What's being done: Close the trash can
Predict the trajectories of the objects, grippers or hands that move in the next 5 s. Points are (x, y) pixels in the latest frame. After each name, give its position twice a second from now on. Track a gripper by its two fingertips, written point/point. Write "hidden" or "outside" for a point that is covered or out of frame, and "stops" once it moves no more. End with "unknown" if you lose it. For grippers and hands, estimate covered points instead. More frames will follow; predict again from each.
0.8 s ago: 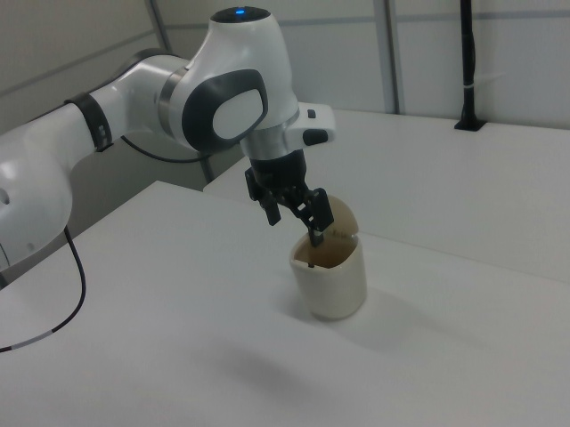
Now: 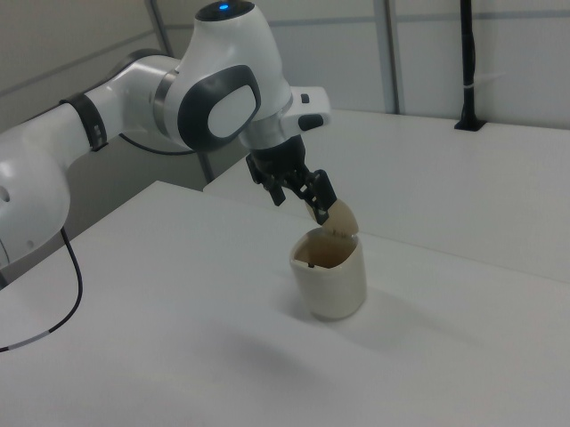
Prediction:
cream trash can lid: (332, 214) (332, 214) (332, 214) (332, 214) (331, 220) (328, 228) (326, 235) (326, 240) (325, 244) (325, 247) (325, 248)
gripper: (323, 221)/(284, 204) (335, 201)/(297, 188) (349, 197)/(320, 188) (346, 194)/(330, 190) (342, 194)/(340, 193) (339, 199)/(339, 199) (328, 229)/(328, 229) (325, 245)/(324, 245) (325, 255)/(325, 255) stops

